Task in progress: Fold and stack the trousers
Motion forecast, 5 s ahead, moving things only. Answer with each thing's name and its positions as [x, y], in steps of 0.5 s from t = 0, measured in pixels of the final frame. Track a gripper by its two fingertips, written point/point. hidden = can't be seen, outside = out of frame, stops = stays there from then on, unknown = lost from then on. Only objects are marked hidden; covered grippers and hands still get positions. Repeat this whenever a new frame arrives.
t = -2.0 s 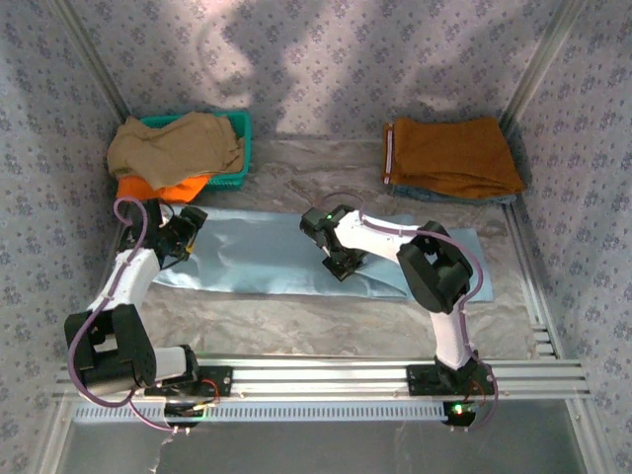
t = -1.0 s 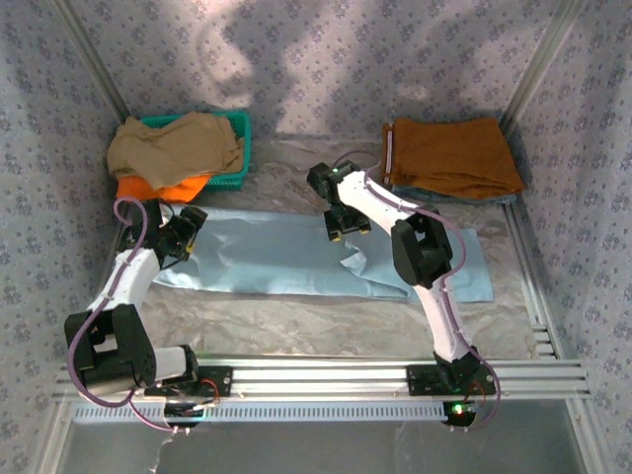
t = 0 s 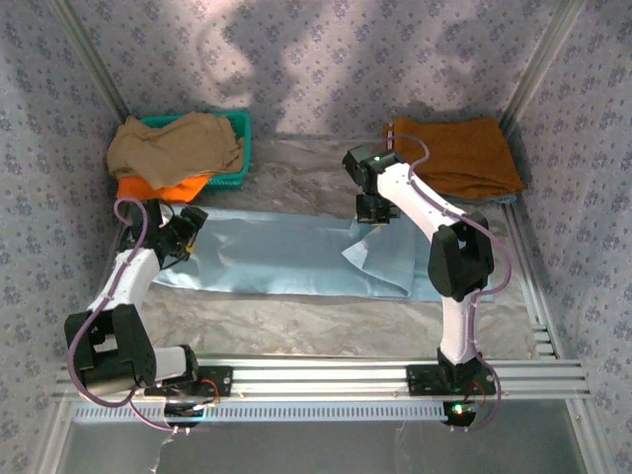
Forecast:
robot's left gripper: [195, 242]/[205, 219] [194, 240]/[204, 217] [194, 240]/[204, 217] [193, 241]/[202, 217] [198, 240]/[208, 217] [205, 240]/[215, 218] [208, 250]/[220, 228] [205, 268]/[215, 246] [204, 269]/[214, 246] [202, 264]/[212, 240] [198, 260]/[209, 237]
robot's right gripper: [379, 222]/[379, 222] [338, 234]/[360, 230] [349, 236]/[362, 234] [361, 229]/[361, 229] [470, 235]/[489, 238] [454, 233]/[477, 240] [444, 264]/[461, 277] [467, 267]/[482, 284] [480, 250]/[503, 277] [463, 255]/[486, 274] [470, 257]/[471, 258]

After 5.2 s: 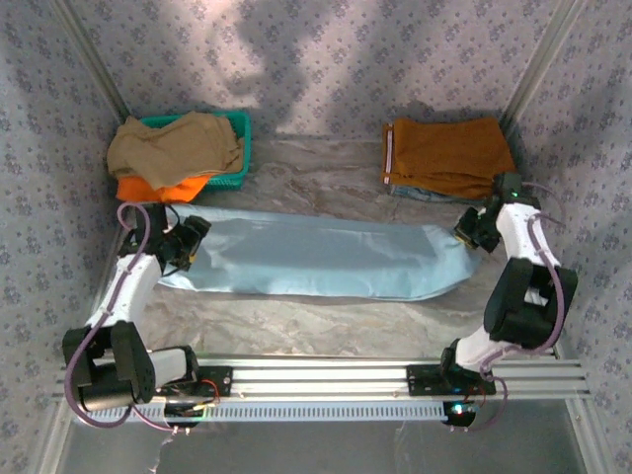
light blue trousers: [294, 253] [263, 249] [248, 250] [244, 251] [244, 252] [244, 252] [241, 252] stops
robot's left gripper: [195, 253]/[207, 229] [189, 241]/[202, 218] [189, 243]/[201, 220] [183, 243]/[196, 219] [256, 227]/[277, 218] [278, 250]/[298, 252] [270, 254]/[270, 254] [221, 286]/[245, 280] [210, 248]/[233, 236] [238, 226]/[258, 221] [251, 225]/[251, 225]
robot's right gripper: [460, 238]/[462, 240] [354, 214]/[356, 214] [290, 208]/[292, 209] [242, 215]/[268, 221] [350, 217]/[372, 228] [371, 227]/[393, 239] [373, 234]/[393, 245] [361, 235]/[382, 245] [361, 234]/[382, 244] [358, 239]/[379, 248] [337, 251]/[360, 255]

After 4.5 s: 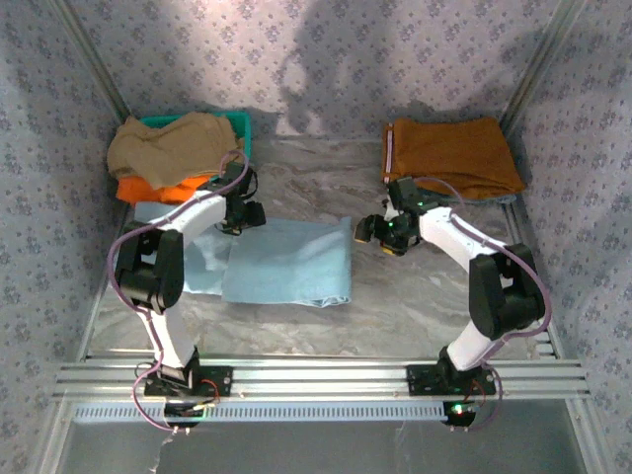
robot's left gripper: [237, 226]/[258, 221] [251, 225]/[251, 225] [245, 225]/[261, 222] [249, 229]/[264, 228] [257, 222]/[257, 222] [252, 221]/[263, 220] [257, 233]/[257, 233] [253, 214]/[253, 214] [234, 229]/[255, 228] [253, 230]/[272, 229] [246, 257]/[272, 254]
robot's right gripper: [358, 239]/[380, 248] [336, 251]/[360, 255] [356, 261]/[378, 262] [351, 259]/[375, 260] [355, 263]/[378, 263] [354, 262]/[378, 262] [354, 261]/[378, 262] [353, 261]/[376, 263] [351, 261]/[375, 263] [346, 242]/[347, 242] [343, 242]/[358, 246]

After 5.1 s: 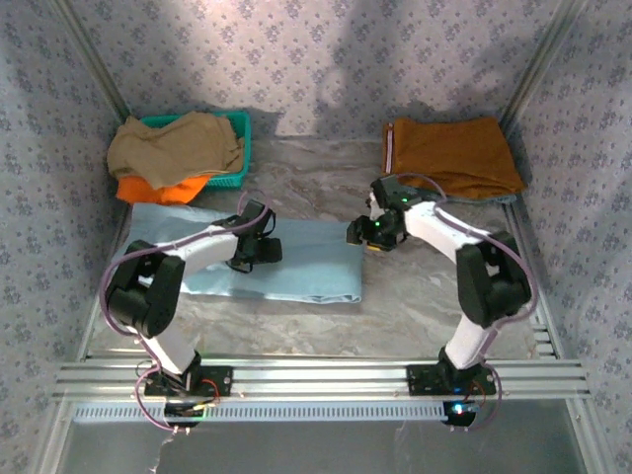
light blue trousers: [238, 256] [238, 256] [286, 256] [311, 253] [314, 248] [297, 248] [292, 249] [292, 249] [293, 252] [296, 257] [297, 259]
robot's left gripper: [246, 258]/[273, 254] [239, 266]/[266, 262] [233, 263]/[261, 259] [217, 252]/[240, 245] [228, 261]/[228, 261] [228, 261]/[229, 261] [201, 274]/[215, 263] [201, 237]/[215, 227] [238, 255]/[245, 251] [226, 260]/[248, 250] [284, 268]/[284, 268]
robot's right gripper: [350, 242]/[367, 246] [347, 272]/[362, 278] [384, 265]/[385, 265] [455, 234]/[455, 234] [348, 202]/[348, 202] [256, 228]/[257, 228] [225, 243]/[245, 246] [293, 213]/[293, 213] [329, 281]/[330, 281] [337, 273]/[337, 273] [352, 280]/[352, 280]

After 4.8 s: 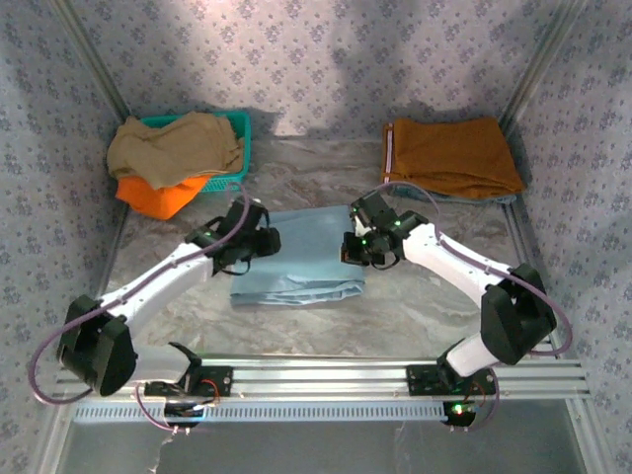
light blue trousers: [297, 258] [297, 260] [297, 262] [297, 264] [297, 265] [297, 265] [297, 265] [297, 265] [296, 265] [292, 267] [287, 266]
folded brown trousers: [450, 157] [450, 157] [450, 157] [450, 157] [450, 157] [450, 157] [451, 156] [446, 162] [426, 179] [407, 193] [407, 193]
folded blue jeans: [450, 170] [450, 170] [450, 170] [450, 170] [450, 170] [450, 170] [451, 169] [448, 174] [429, 190] [411, 204] [411, 204]
robot's left gripper: [259, 243]/[274, 241] [281, 285]/[281, 285] [283, 288]/[308, 288] [241, 253]/[251, 248] [227, 270]/[250, 260] [235, 291]/[263, 280] [236, 302]/[264, 290] [232, 308]/[259, 295] [226, 310]/[252, 295] [236, 306]/[255, 293] [228, 289]/[228, 289]
robot's right gripper: [345, 259]/[345, 259] [352, 283]/[353, 283] [366, 247]/[366, 247] [310, 214]/[310, 214] [325, 214]/[339, 216] [383, 197]/[412, 203] [394, 188]/[414, 193] [404, 196]/[404, 196] [369, 227]/[370, 227] [349, 229]/[369, 228] [363, 232]/[384, 233]

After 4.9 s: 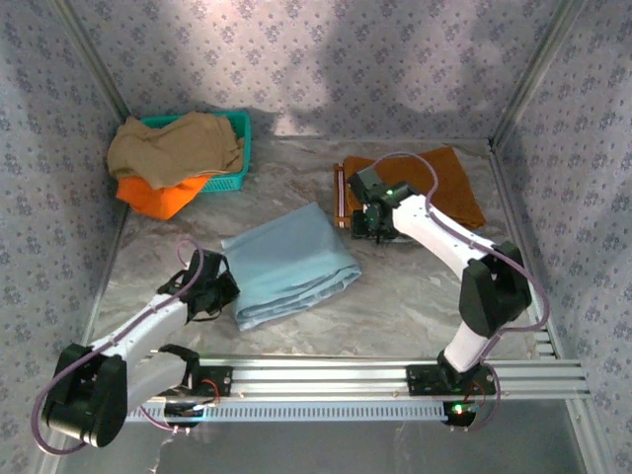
light blue trousers: [288, 267] [283, 265] [278, 264] [274, 263] [274, 262] [286, 249] [331, 207] [379, 173] [403, 181] [406, 189] [406, 189]
robot's left gripper: [232, 291]/[232, 291] [198, 290]/[218, 273] [205, 293]/[219, 281] [215, 277]/[218, 274] [215, 276]/[216, 275] [218, 256]/[219, 256] [231, 203]/[232, 202] [325, 163]/[326, 163] [358, 169]/[359, 169] [328, 201]/[352, 195] [346, 157]/[365, 155]
robot's right gripper: [360, 232]/[380, 232] [346, 236]/[368, 237] [319, 253]/[339, 254] [320, 258]/[326, 258] [324, 251]/[324, 251] [328, 240]/[329, 240] [346, 199]/[346, 199] [444, 170]/[444, 170] [467, 176]/[467, 176] [474, 184]/[487, 195] [440, 193]/[441, 193]

